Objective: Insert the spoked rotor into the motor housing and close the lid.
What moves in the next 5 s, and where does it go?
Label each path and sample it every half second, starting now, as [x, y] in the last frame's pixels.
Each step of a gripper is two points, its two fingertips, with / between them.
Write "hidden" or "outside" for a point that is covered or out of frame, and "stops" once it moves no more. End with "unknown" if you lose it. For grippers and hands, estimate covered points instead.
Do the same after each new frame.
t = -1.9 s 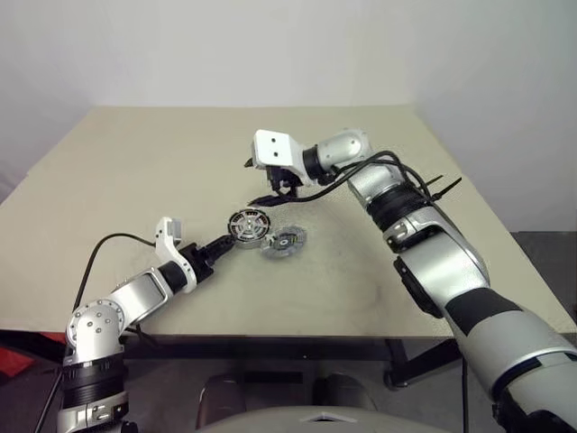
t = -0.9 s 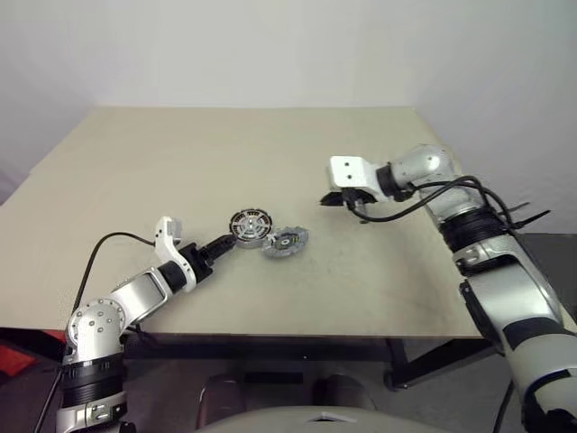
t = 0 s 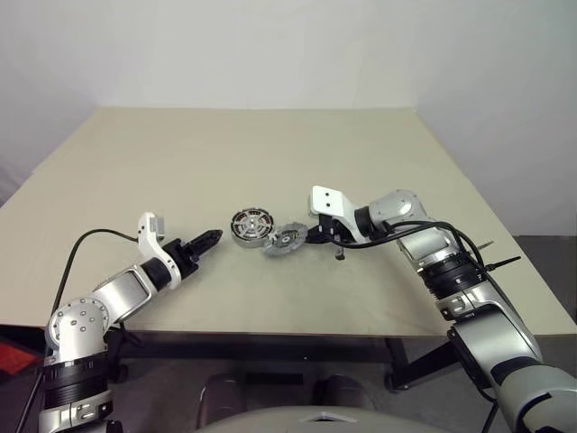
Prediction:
grey hinged lid: [286, 239] [284, 241] [275, 221] [258, 216] [248, 220] [245, 226] stops
left gripper: [223, 232]/[219, 230] [215, 230]/[212, 228] [206, 227]/[202, 225] [191, 223]/[188, 222] [186, 221]/[183, 220] [190, 219]/[186, 218] [196, 218]/[193, 217] [199, 216]/[196, 215] [199, 216]/[195, 215] [198, 216]/[194, 216] [184, 222]/[181, 221]
right gripper: [299, 238]/[301, 235] [314, 250]/[316, 247] [283, 221]/[285, 217] [255, 209]/[257, 206] [245, 209]/[248, 207] [241, 214]/[243, 211] [237, 213]/[241, 206] [226, 234]/[237, 210] [227, 234]/[243, 208] stops

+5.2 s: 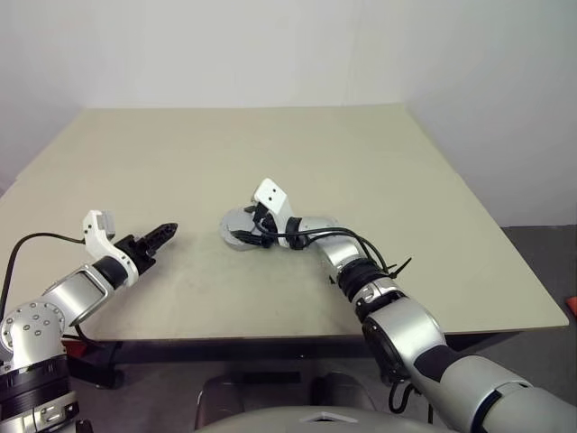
left gripper: [178, 225]/[174, 224] [191, 229]/[188, 227] [191, 229]/[188, 228] [203, 230]/[200, 229] [216, 232]/[213, 230] [222, 229]/[219, 228] [235, 213]/[231, 212] [245, 215]/[241, 213] [239, 220]/[236, 218] stops

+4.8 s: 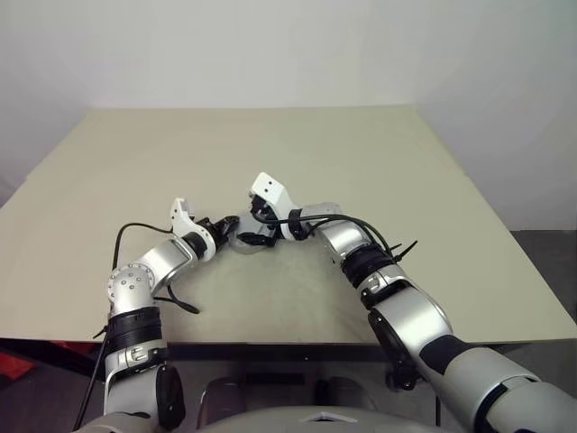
grey motor housing: [249, 235] [253, 233] [255, 233] [256, 233] [257, 232] [256, 231] [248, 230] [246, 227] [243, 220] [241, 217] [231, 181]
grey hinged lid: [250, 228] [254, 227] [256, 226] [256, 226] [257, 226] [256, 225] [248, 225] [246, 221] [243, 216] [241, 213] [229, 175]
left gripper: [239, 217]/[235, 216] [240, 219]/[236, 217] [241, 220]/[237, 218] [241, 221]/[237, 219] [242, 222]/[239, 221] [240, 225]/[237, 223] [233, 226]/[229, 224] [228, 224]/[225, 222] [228, 220]/[224, 219] [221, 194]/[218, 195] [200, 192]/[198, 198]
right gripper: [236, 236]/[251, 211] [243, 235]/[257, 208] [246, 229]/[259, 202] [264, 197]/[275, 193] [279, 211]/[297, 217] [263, 222]/[282, 229] [246, 221]/[265, 232] [233, 218]/[252, 233] [237, 211]/[251, 225] [237, 207]/[250, 222] [228, 167]/[239, 187]

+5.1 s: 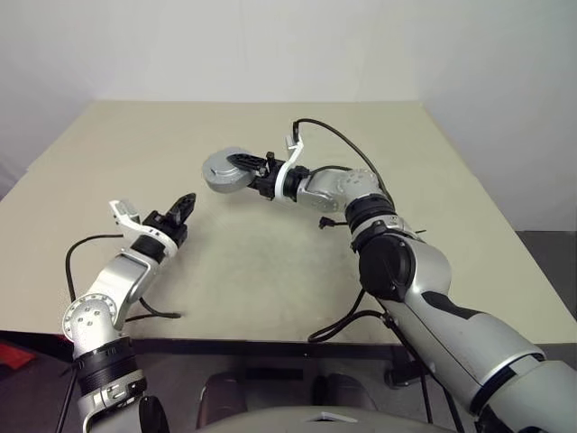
grey motor housing: [228, 172] [230, 176] [224, 179] [221, 182] [217, 187] [179, 189] [139, 212] [116, 228] [118, 233] [123, 236] [126, 236]
grey hinged lid: [226, 166] [229, 170] [223, 173] [220, 177] [216, 182] [179, 184] [139, 208] [115, 224] [117, 228] [122, 232] [125, 232]
left gripper: [195, 193]/[193, 200] [188, 177]/[190, 197] [197, 176]/[203, 196] [205, 175]/[210, 196] [212, 178]/[215, 197] [174, 180]/[179, 198] [134, 203]/[140, 220] [110, 218]/[116, 235] [112, 221]/[119, 240] [123, 218]/[133, 243] [168, 217]/[164, 232]
right gripper: [226, 158]/[236, 179] [228, 161]/[239, 182] [222, 165]/[234, 185] [218, 167]/[232, 188] [216, 170]/[232, 193] [230, 170]/[248, 189] [247, 176]/[264, 192] [257, 180]/[274, 195] [255, 181]/[272, 197] [258, 185]/[274, 197] [278, 200]/[290, 200]

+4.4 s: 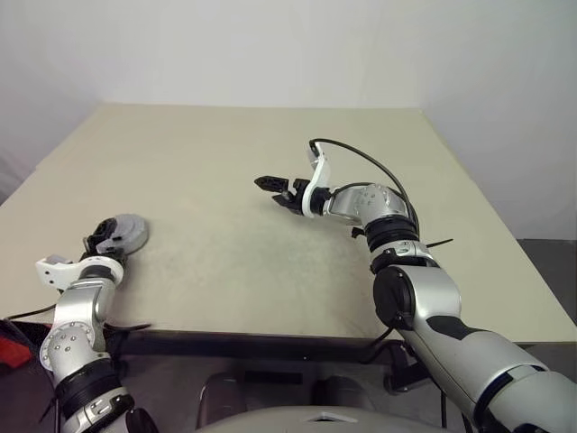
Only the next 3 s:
left gripper: [114, 218]/[127, 245] [159, 217]/[158, 234] [204, 216]/[189, 223] [234, 215]/[211, 214] [238, 214]/[215, 213] stops
right gripper: [254, 181]/[271, 197] [274, 197]/[287, 199] [293, 213]/[302, 202] [309, 231]/[311, 210] [306, 240]/[308, 216] [299, 234]/[304, 211] [295, 228]/[300, 206]

